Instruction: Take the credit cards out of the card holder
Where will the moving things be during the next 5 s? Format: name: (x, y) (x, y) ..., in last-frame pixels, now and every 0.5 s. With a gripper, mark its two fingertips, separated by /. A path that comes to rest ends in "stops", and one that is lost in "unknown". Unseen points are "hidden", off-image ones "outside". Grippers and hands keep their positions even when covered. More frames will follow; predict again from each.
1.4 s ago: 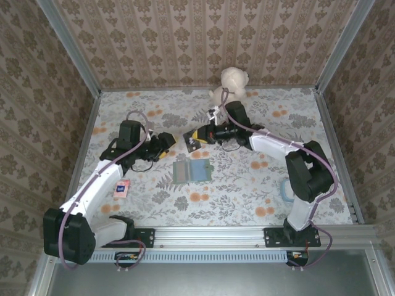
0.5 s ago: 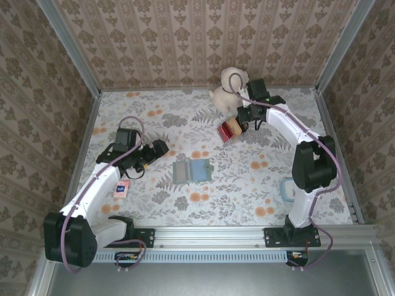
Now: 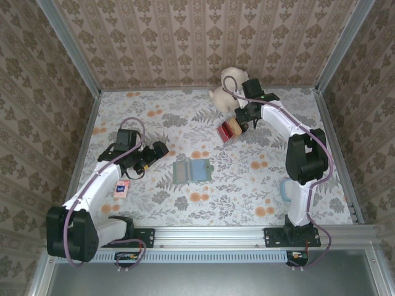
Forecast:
orange credit card: (181, 172) (181, 172) (181, 172) (181, 172) (181, 172) (182, 172) (186, 171) (183, 170) (175, 171) (172, 172) (171, 173)
green card holder: (192, 171) (192, 171) (192, 171) (192, 171) (192, 171) (193, 171) (194, 171) (190, 172) (182, 172) stops
robot's left gripper: (150, 164)/(166, 152) (151, 164)/(167, 152) (157, 169)/(170, 159) (172, 174)/(178, 170) (174, 174)/(179, 171) (177, 173)/(179, 172) (182, 170)/(182, 170) (176, 169)/(176, 169) (176, 166)/(178, 165) (180, 168)/(186, 167) (163, 175)/(176, 170)
robot's right gripper: (242, 116)/(242, 116) (241, 120)/(244, 118) (231, 121)/(242, 120) (199, 156)/(211, 156) (195, 159)/(207, 160) (195, 162)/(206, 163) (195, 162)/(206, 164) (194, 161)/(205, 163) (198, 154)/(210, 157) (201, 154)/(212, 157) (192, 157)/(204, 159)

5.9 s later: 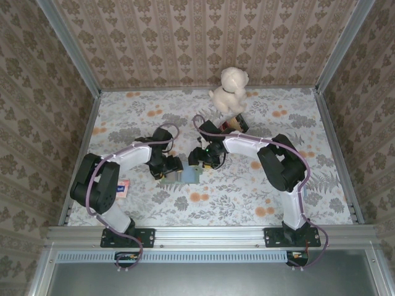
orange credit card: (172, 173) (177, 173) (177, 172) (178, 172) stops
green card holder: (180, 173) (185, 172) (185, 172) (186, 172) (189, 171) stops
robot's left gripper: (166, 176)/(179, 171) (173, 174)/(183, 171) (179, 172)/(187, 169) (185, 172)/(189, 169) (189, 169)/(193, 167) (197, 169)/(203, 166) (172, 166)/(177, 162) (174, 176)/(178, 172) (174, 176)/(179, 172) (176, 175)/(180, 173) (178, 173)/(182, 170)
robot's right gripper: (191, 165)/(203, 167) (192, 166)/(204, 168) (193, 166)/(204, 168) (194, 166)/(204, 167) (198, 159)/(209, 161) (207, 155)/(219, 159) (187, 157)/(199, 157) (185, 172)/(194, 171) (187, 174)/(195, 173) stops

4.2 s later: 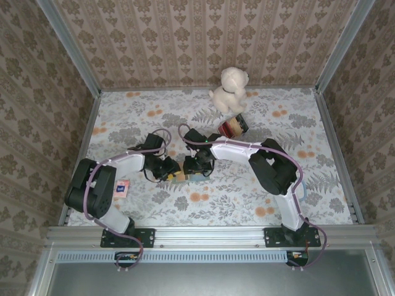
orange credit card: (180, 172) (181, 172) (181, 171) (183, 171) (186, 170) (195, 170) stops
robot's left gripper: (175, 176)/(179, 173) (178, 173)/(182, 171) (180, 171)/(183, 168) (181, 169)/(183, 168) (183, 170)/(188, 166) (193, 164)/(199, 160) (185, 169)/(189, 166) (187, 170)/(190, 168) (189, 170)/(190, 169) (188, 169)/(188, 169) (184, 171)/(185, 170)
robot's right gripper: (187, 174)/(195, 173) (190, 173)/(194, 173) (190, 173)/(194, 173) (189, 172)/(193, 172) (195, 163)/(202, 164) (205, 153)/(213, 155) (195, 160)/(200, 161) (197, 165)/(201, 166) stops

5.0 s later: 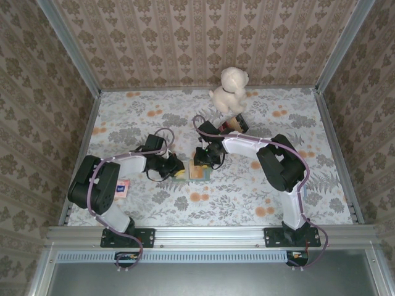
orange credit card: (196, 170) (195, 169) (195, 169) (193, 168) (182, 167) (178, 160) (180, 149) (196, 138) (231, 126) (236, 127) (236, 127)
robot's left gripper: (184, 171)/(184, 170) (187, 169)/(190, 166) (189, 169)/(191, 168) (188, 167)/(188, 167) (180, 168)/(180, 168) (170, 160)/(170, 160) (175, 147)/(175, 147) (171, 151)/(174, 148) (156, 163)/(170, 152) (154, 165)/(169, 154) (154, 166)/(169, 155)
robot's right gripper: (197, 165)/(201, 166) (197, 165)/(201, 166) (197, 166)/(201, 167) (196, 165)/(203, 167) (197, 165)/(203, 166) (190, 156)/(200, 160) (179, 143)/(185, 149) (182, 145)/(183, 145) (230, 120)/(230, 120) (234, 119)/(235, 118) (236, 123)/(236, 123)

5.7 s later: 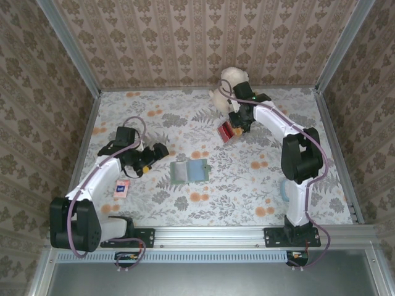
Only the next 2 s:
robot's left gripper: (151, 167)/(167, 155) (125, 145)/(146, 136) (110, 155)/(133, 150) (113, 150)/(135, 147) (118, 144)/(140, 143)
robot's right gripper: (235, 123)/(241, 121) (259, 107)/(284, 107) (284, 136)/(305, 144) (272, 136)/(294, 140) (268, 136)/(290, 138)

